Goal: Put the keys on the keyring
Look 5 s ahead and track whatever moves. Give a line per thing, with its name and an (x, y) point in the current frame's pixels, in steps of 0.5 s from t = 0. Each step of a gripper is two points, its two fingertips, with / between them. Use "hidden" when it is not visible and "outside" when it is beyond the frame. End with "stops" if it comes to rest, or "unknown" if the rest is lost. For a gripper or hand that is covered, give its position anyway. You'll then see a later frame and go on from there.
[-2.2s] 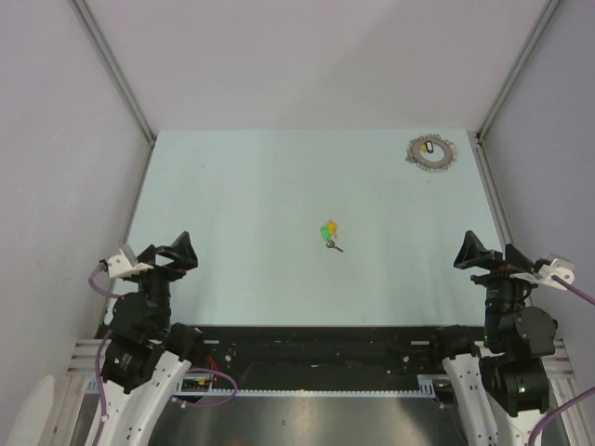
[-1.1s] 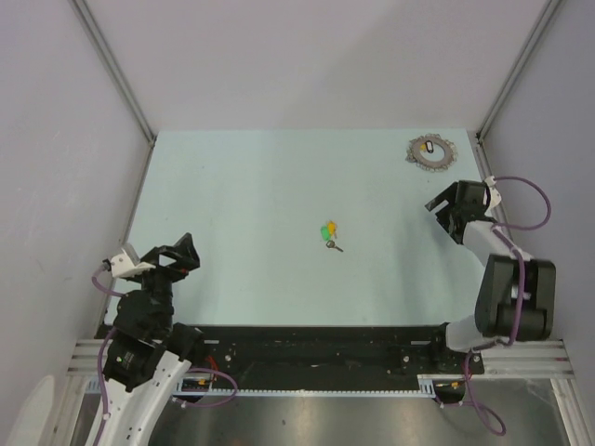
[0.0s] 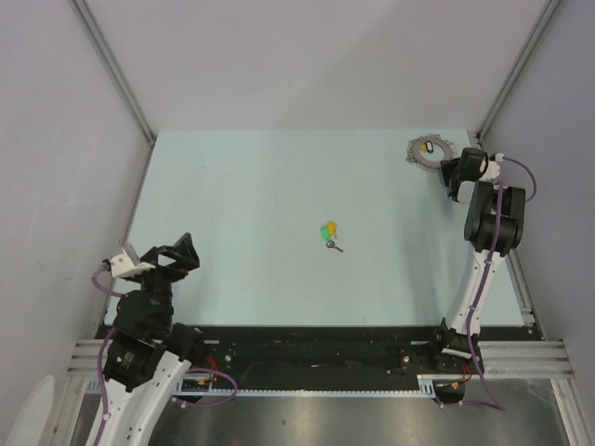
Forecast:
metal keyring disc with small rings and tags: (431, 152) (431, 151) (430, 151) (429, 149) (428, 156) (419, 187) (396, 234) (370, 275) (332, 294) (320, 290) (310, 285)
robot's left gripper: (155, 247)/(185, 233) (155, 247)/(185, 233) (155, 247)/(185, 233) (155, 247)/(185, 233) (155, 247)/(185, 233) (158, 245)/(189, 233) (169, 243)/(200, 235) (175, 242)/(206, 235) (183, 242)/(214, 236) (193, 242)/(224, 239) (197, 242)/(228, 241)
robot's right gripper: (444, 163)/(446, 171) (445, 169)/(445, 169) (440, 162)/(443, 169) (435, 161)/(438, 165) (435, 169)/(435, 169) (426, 199)/(426, 199) (414, 247)/(414, 247) (369, 299)/(369, 299) (311, 299)/(311, 299) (311, 289)/(325, 285) (324, 300)/(341, 297)

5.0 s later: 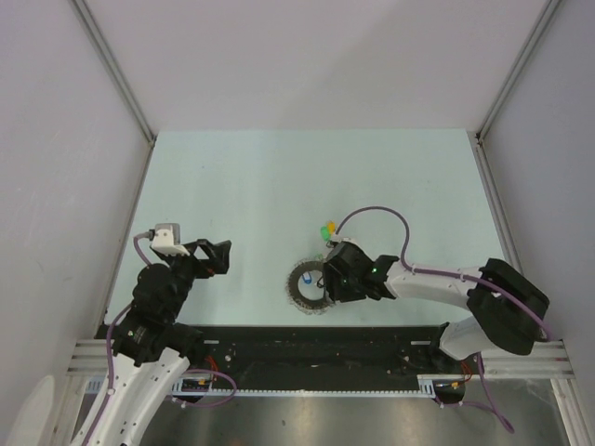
metal keyring disc with small rings and tags: (311, 286) (282, 271) stops
robot's left gripper: (197, 242)/(228, 241) (198, 242)/(229, 241) (199, 241)/(230, 241) (200, 242)/(231, 241) (200, 242)/(231, 241) (200, 242)/(231, 241) (200, 242)/(231, 241) (200, 242)/(231, 241) (200, 242)/(231, 241) (200, 242)/(231, 241) (209, 239)/(239, 242)
robot's right gripper: (324, 300)/(341, 297) (278, 293)/(293, 285) (312, 286)/(322, 277) (300, 285)/(307, 276) (290, 302)/(296, 290) (303, 281)/(310, 272) (291, 299)/(295, 290) (302, 275)/(306, 269) (304, 283)/(307, 276) (307, 276)/(307, 276) (304, 268)/(304, 268)

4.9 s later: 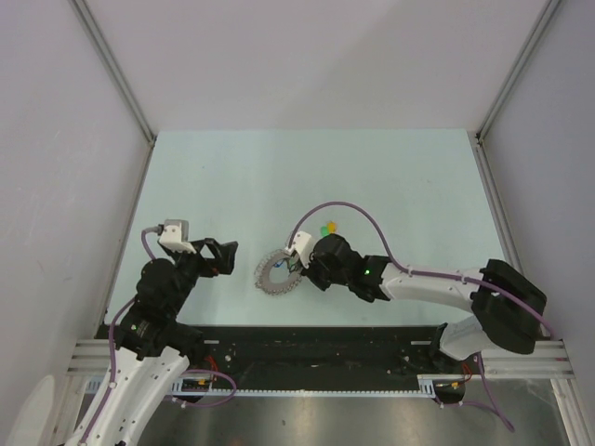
robot's left gripper: (204, 241)/(235, 242) (222, 236)/(250, 244) (222, 236)/(250, 244) (221, 238)/(250, 246) stops
robot's right gripper: (306, 272)/(306, 272) (300, 263)/(300, 263) (317, 283)/(317, 283) (320, 286)/(324, 281) (320, 289)/(325, 283) (318, 294)/(324, 285) (323, 275)/(327, 271) (323, 276)/(329, 270) (319, 274)/(326, 267) (316, 279)/(322, 271) (313, 277)/(320, 273)

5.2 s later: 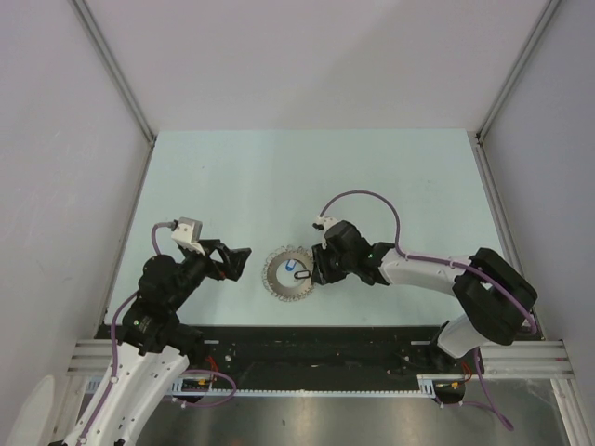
robot's right gripper: (313, 278)/(319, 276) (313, 284)/(317, 283) (314, 281)/(316, 281) (315, 281)/(318, 281) (316, 279)/(319, 279) (319, 277)/(322, 277) (317, 279)/(319, 279) (316, 280)/(318, 280) (317, 282)/(317, 282) (313, 276)/(313, 276) (302, 259)/(302, 259)

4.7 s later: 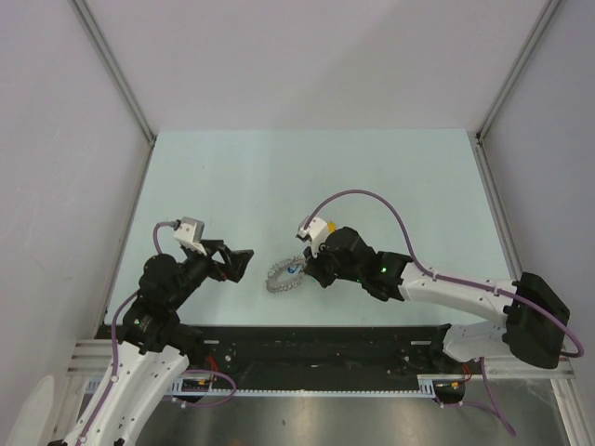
metal keyring disc with small rings and tags: (287, 274) (291, 273) (302, 274) (308, 276) (302, 279) (307, 278) (308, 277) (307, 283) (312, 276) (299, 268) (287, 265)
robot's left gripper: (224, 241)/(251, 250) (242, 232)/(265, 251) (277, 231)/(288, 263) (293, 243)/(295, 256) (300, 253)/(300, 260) (303, 259)/(303, 261) (304, 261)/(304, 261) (309, 262)/(309, 262) (308, 260)/(308, 260) (292, 252)/(292, 252) (282, 243)/(282, 243)
robot's right gripper: (306, 268)/(306, 268) (300, 253)/(300, 253) (302, 248)/(302, 248) (304, 251)/(304, 251) (304, 252)/(304, 252) (303, 253)/(303, 253) (304, 257)/(304, 255) (319, 244)/(323, 231) (316, 255)/(319, 244) (323, 243)/(337, 226) (325, 235)/(341, 227)

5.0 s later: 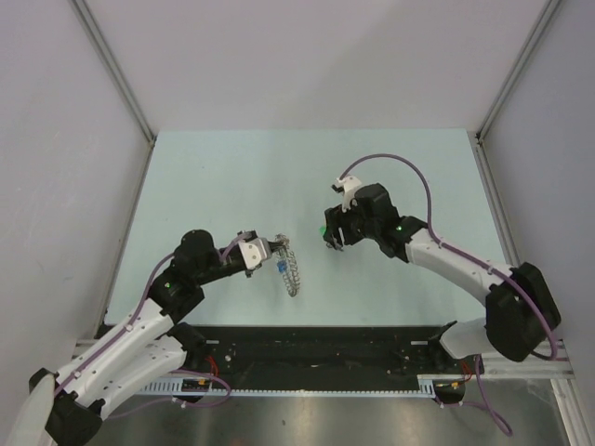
metal keyring disc with small rings and tags: (288, 266) (280, 256) (284, 255) (286, 255) (281, 255) stops
key with green tag: (330, 240) (330, 240) (330, 240) (331, 241) (336, 255) (337, 276) (337, 277) (337, 277) (337, 277) (338, 275) (345, 258)
robot's left gripper: (283, 245)/(283, 245) (277, 238)/(277, 238) stops
robot's right gripper: (325, 237)/(342, 227) (329, 237)/(339, 233) (332, 239)/(336, 237) (331, 238)/(331, 238) (344, 255)/(344, 255) (341, 283)/(341, 283) (334, 287)/(339, 282) (338, 285)/(343, 282) (335, 283)/(339, 280) (337, 283)/(337, 283) (351, 249)/(351, 249)

